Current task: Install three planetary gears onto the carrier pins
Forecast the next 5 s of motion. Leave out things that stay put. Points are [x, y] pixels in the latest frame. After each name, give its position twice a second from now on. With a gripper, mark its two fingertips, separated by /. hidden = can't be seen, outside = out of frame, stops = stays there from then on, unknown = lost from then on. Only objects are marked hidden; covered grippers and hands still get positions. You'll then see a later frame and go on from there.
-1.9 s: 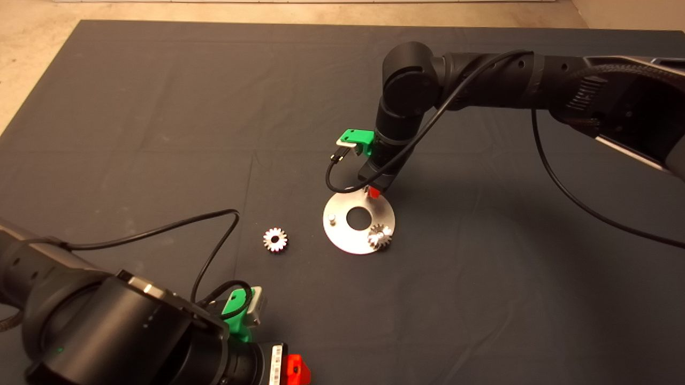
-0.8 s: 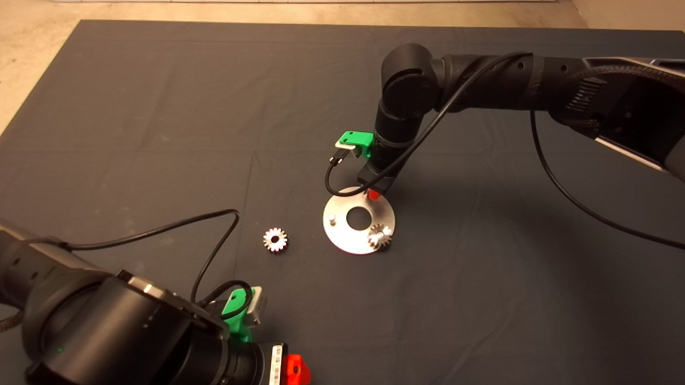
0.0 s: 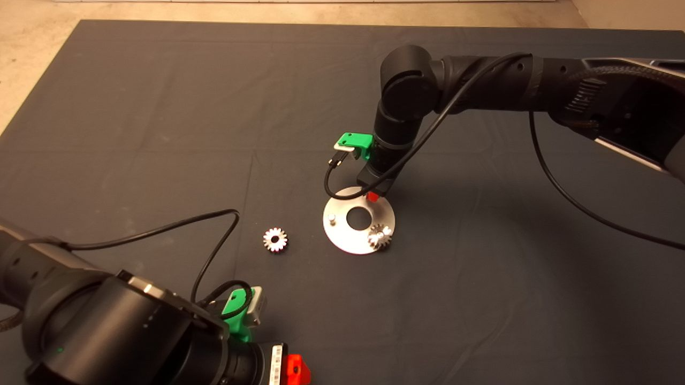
robot's left gripper: outside/[301, 380] outside/[301, 380] outside/[301, 380] outside/[301, 380] outside/[300, 379] outside/[300, 379] outside/[300, 379] outside/[300, 379] outside/[299, 379] outside/[299, 379] [234, 366]/[299, 361]
robot's right gripper: [375, 197]/[381, 188] [373, 201]/[379, 191] [374, 194]/[381, 185] [375, 194]/[381, 184] [375, 194]/[381, 185] [374, 195]/[381, 184] [374, 196]/[381, 184] [373, 199]/[382, 185] [376, 200]/[388, 181] [414, 170]/[429, 150] [501, 239]/[520, 216]

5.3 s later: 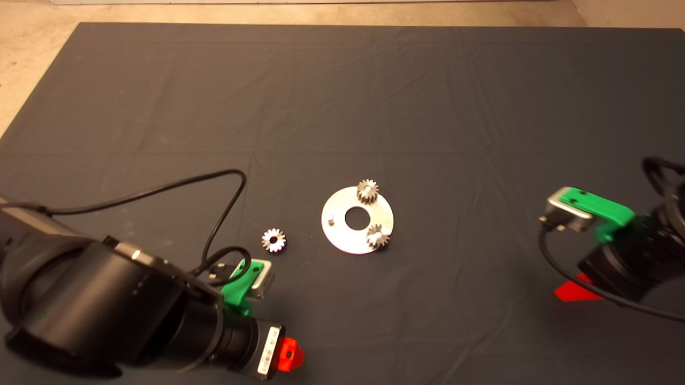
robot's left gripper: [232, 351]/[295, 360] [248, 256]/[297, 273] [250, 231]/[296, 248] [249, 222]/[294, 239] [249, 228]/[294, 244] [250, 233]/[294, 249] [253, 236]/[293, 250] [256, 239]/[290, 251] [259, 237]/[288, 248] [262, 238]/[286, 247] [266, 240]/[285, 246]
robot's right gripper: [555, 288]/[580, 266] [572, 303]/[599, 281] [571, 301]/[598, 280] stops

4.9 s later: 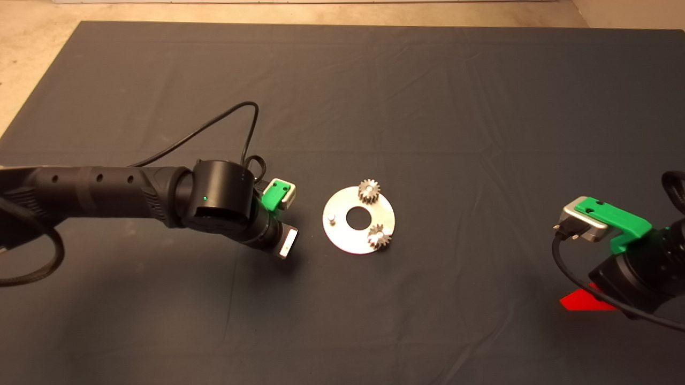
robot's left gripper: [266, 240]/[285, 247] [268, 240]/[284, 246] [268, 241]/[284, 247] [284, 231]/[299, 238] [307, 213]/[321, 221] [318, 214]/[332, 221] [320, 213]/[334, 220] [320, 217]/[334, 224] [319, 222]/[333, 230] [321, 220]/[334, 227] [323, 217]/[336, 225]

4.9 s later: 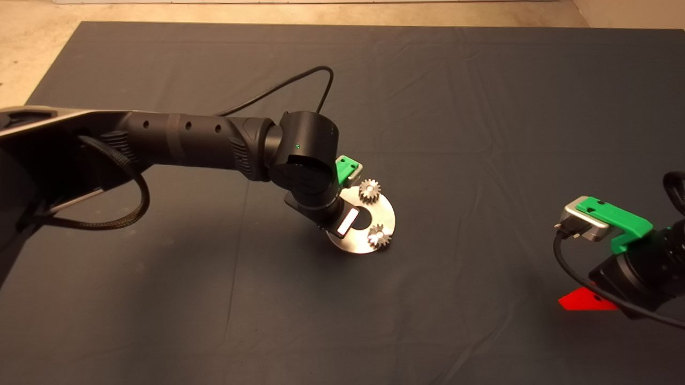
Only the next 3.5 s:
robot's left gripper: [322, 218]/[336, 225] [325, 213]/[338, 220] [325, 212]/[338, 220] [323, 211]/[340, 221] [317, 211]/[339, 223] [264, 231]/[293, 239] [232, 251]/[265, 254] [250, 274]/[284, 277]
robot's right gripper: [565, 300]/[591, 280] [565, 300]/[591, 280] [565, 300]/[591, 280] [565, 300]/[591, 280] [564, 300]/[591, 280] [537, 279]/[565, 264] [489, 279]/[518, 266] [446, 302]/[477, 289]

